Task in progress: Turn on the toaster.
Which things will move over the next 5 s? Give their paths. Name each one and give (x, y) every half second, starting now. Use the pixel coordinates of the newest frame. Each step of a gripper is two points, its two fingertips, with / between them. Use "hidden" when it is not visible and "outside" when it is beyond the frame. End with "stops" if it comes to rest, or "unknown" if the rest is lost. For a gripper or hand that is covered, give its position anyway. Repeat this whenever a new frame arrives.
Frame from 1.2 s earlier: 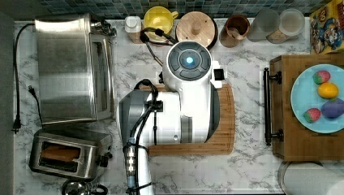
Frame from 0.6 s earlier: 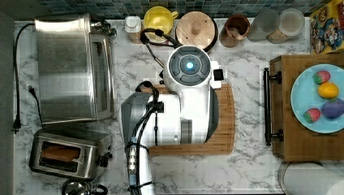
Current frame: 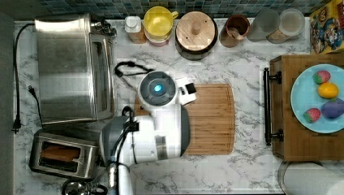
brown bread slice: (60, 154) (60, 154) (60, 154) (60, 154) (60, 154) (60, 154) (60, 154) (61, 153) (63, 151) (66, 150) (67, 149)
gripper: (164, 110)/(160, 108) (143, 132)/(138, 131) (120, 147)/(115, 147) (111, 157)/(106, 157) (105, 161)/(100, 162) (102, 162)/(97, 163) (104, 162)/(99, 163) (108, 160)/(103, 161) (109, 162)/(104, 162) (111, 158)/(107, 159) (111, 157)/(106, 158)

